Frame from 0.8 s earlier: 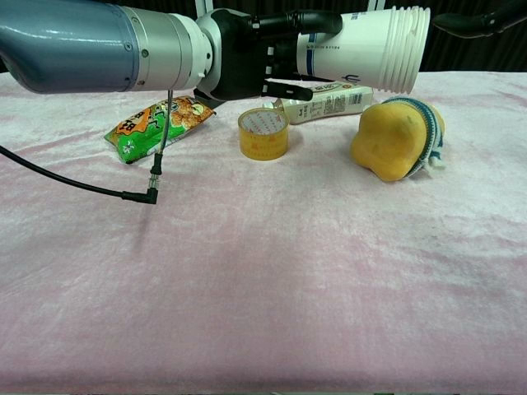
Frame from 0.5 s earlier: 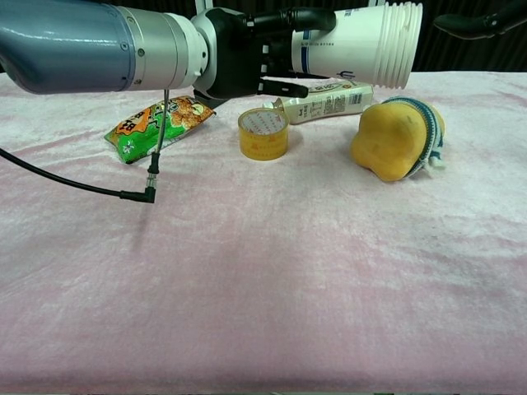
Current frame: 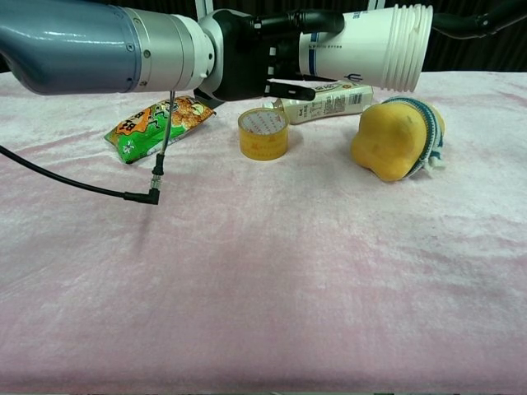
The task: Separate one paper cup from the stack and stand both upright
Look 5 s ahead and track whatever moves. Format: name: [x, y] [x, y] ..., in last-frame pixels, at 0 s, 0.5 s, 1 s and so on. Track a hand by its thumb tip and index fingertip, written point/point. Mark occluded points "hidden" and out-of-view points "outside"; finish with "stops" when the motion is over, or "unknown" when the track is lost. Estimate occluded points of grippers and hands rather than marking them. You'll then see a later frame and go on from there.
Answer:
single white paper cup: [347, 47] [353, 49] [361, 53] [331, 40] [262, 49] [203, 102] [186, 147] [188, 176] [193, 188] stops
stack of white paper cups: [375, 48] [382, 50] [390, 54] [408, 46] [441, 51] [455, 153] [479, 185] [474, 205] [467, 210] [457, 203] [449, 197]
left robot hand: [341, 23]/[345, 49] [348, 25]/[352, 52] [355, 27]/[359, 56] [324, 16]/[330, 43] [253, 29]/[265, 41] [200, 103]/[221, 83] [183, 154]/[206, 130] [178, 181]/[206, 146] [174, 183]/[203, 143] [168, 175]/[197, 135] [160, 160]/[193, 113]
right robot hand: [430, 21]/[441, 0] [427, 26]/[433, 2] [431, 30]/[436, 7] [445, 23]/[453, 2] [501, 28]/[497, 7] [498, 123]/[491, 110] [506, 155]/[500, 146] [481, 180]/[480, 170] [463, 187]/[464, 177] [464, 183]/[448, 154] [487, 141]/[479, 97]

